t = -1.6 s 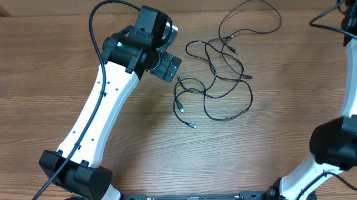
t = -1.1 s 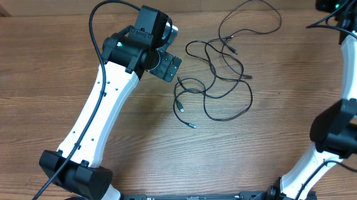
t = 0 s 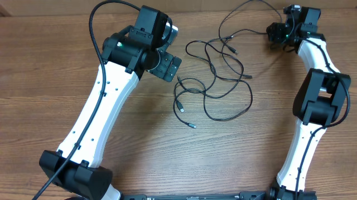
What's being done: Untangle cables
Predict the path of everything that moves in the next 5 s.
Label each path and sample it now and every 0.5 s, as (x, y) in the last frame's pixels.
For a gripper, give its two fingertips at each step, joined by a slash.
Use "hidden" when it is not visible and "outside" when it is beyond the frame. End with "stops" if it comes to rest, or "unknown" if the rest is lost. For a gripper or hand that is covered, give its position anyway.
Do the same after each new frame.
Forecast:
short black cable: (247, 33) (247, 33) (247, 33) (247, 33) (251, 35) (253, 36) stops
robot's right gripper: (268, 29)/(282, 30) (273, 23)/(289, 23) (271, 27)/(286, 28) (277, 29)/(290, 30) (287, 33)/(301, 35) (339, 53)/(351, 58) (313, 46)/(328, 48) (285, 40)/(299, 41) (282, 35)/(295, 37) (251, 36)/(267, 31) (251, 43)/(266, 33)

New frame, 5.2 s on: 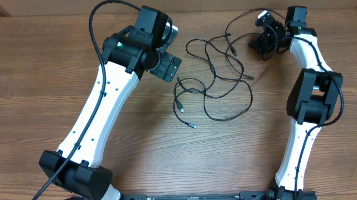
black cable with silver plugs: (205, 79) (205, 79) (205, 79) (205, 79) (205, 79) (205, 79) (205, 80) (207, 77) (217, 61) (233, 49) (260, 42)
robot's right gripper: (251, 44)/(264, 31) (247, 45)/(259, 34) (237, 42)/(250, 29) (206, 54)/(216, 36) (205, 49)/(215, 31) (204, 50)/(212, 34) (204, 48)/(205, 46) (206, 44)/(206, 44) outside outside outside

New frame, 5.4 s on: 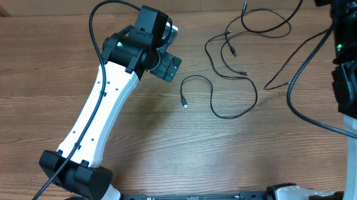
black cable with silver plugs: (290, 32) (318, 53) (321, 65) (323, 76) (328, 84) (329, 93) stops
robot's right gripper: outside outside outside outside outside outside outside (312, 34)/(337, 33) (277, 41)/(298, 48) (240, 65)/(265, 74) (240, 82)/(263, 94)

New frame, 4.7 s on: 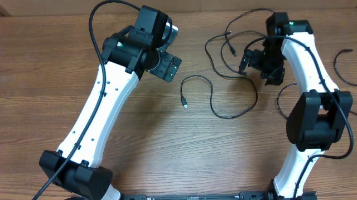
black cable with large USB plug: (220, 82) (220, 82) (220, 82) (220, 82) (219, 83) (224, 83) (244, 96) (274, 106) (293, 108) (307, 109) (319, 125)
robot's right gripper: (240, 73)/(265, 84) (239, 86)/(262, 97) (240, 93)/(262, 107) (243, 101)/(256, 110) (250, 105)/(250, 105) (253, 87)/(253, 87) (267, 90)/(268, 90) (307, 101)/(307, 101) (321, 101)/(321, 101) (336, 94)/(336, 94) outside

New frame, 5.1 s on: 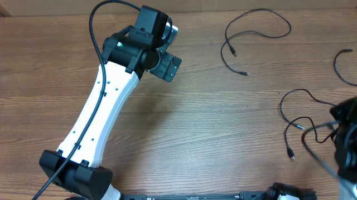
black cable with large USB plug: (321, 129) (319, 122) (330, 121) (335, 119) (339, 119) stops
robot's right gripper: outside (345, 95)/(345, 95) outside outside outside outside (351, 53)/outside (271, 40)/(294, 45) (229, 46)/(250, 46) (218, 47)/(238, 45) (219, 50)/(237, 49)

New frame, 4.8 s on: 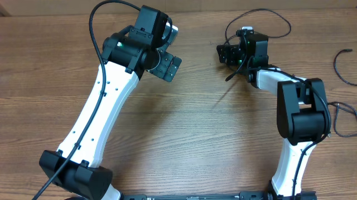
short black cable: (253, 37) (253, 37) (252, 37) (252, 37) (259, 36) (287, 36) (338, 45) (332, 53) stops
robot's right gripper: (219, 48)/(238, 46) (219, 51)/(237, 49) (226, 52)/(231, 52) (229, 52)/(230, 52) (262, 48)/(262, 48) (331, 51)/(331, 51) outside outside (307, 37)/(335, 44) (237, 48)/(264, 44) (228, 57)/(254, 52)

